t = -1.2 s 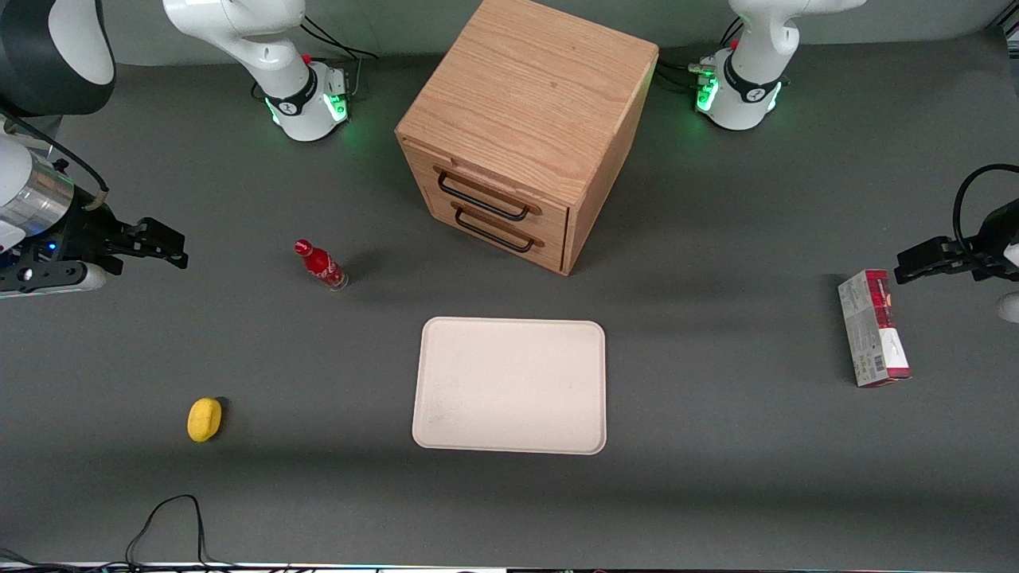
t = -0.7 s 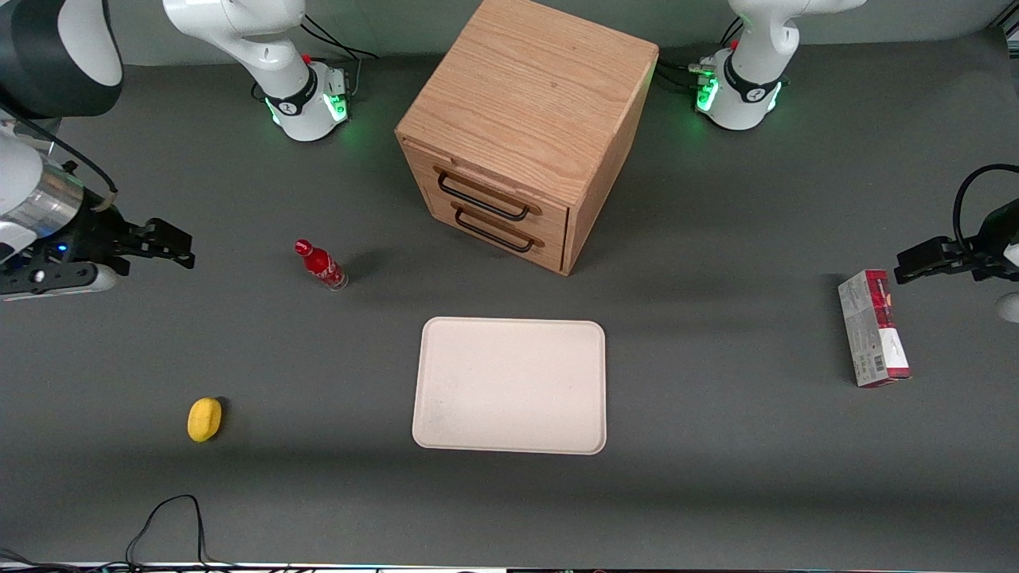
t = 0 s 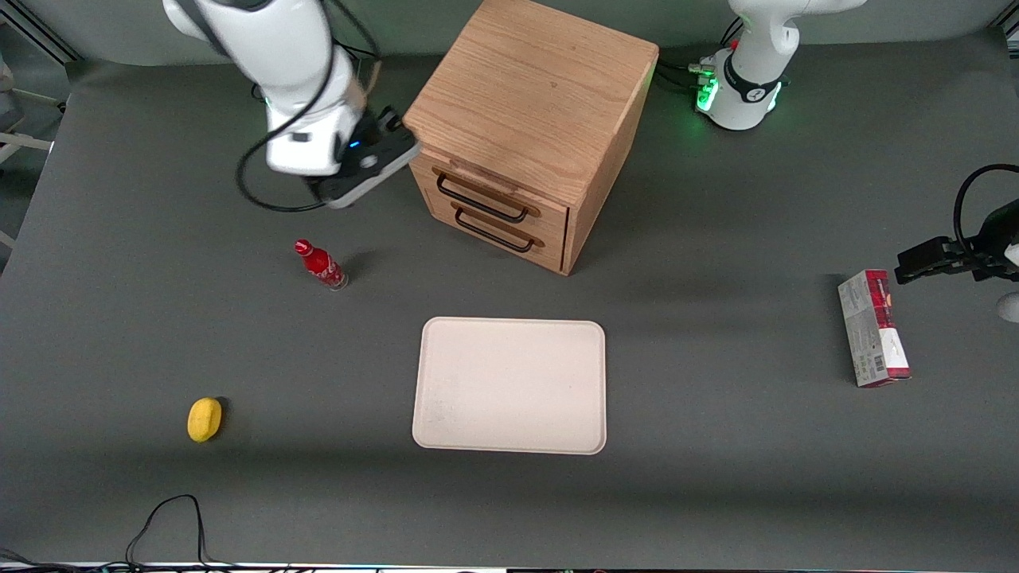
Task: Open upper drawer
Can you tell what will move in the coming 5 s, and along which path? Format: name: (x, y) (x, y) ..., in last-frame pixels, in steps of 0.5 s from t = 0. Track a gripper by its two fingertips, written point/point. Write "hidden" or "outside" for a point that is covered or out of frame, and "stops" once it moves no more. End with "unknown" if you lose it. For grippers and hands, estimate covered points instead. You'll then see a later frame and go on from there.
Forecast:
wooden upper drawer with black handle: (509, 150) (508, 153) (508, 154) (508, 154) (507, 156) (501, 166) (491, 183) (481, 200) (463, 231) stops
gripper: (350, 201)/(399, 166) (426, 195)/(458, 149) (441, 224)/(466, 177) (447, 239)/(470, 192) (446, 256)/(468, 210) (446, 265)/(467, 219) (447, 270)/(467, 224) (421, 304)/(441, 257) (387, 344)/(411, 295) (343, 376)/(376, 326) (192, 330)/(249, 291)

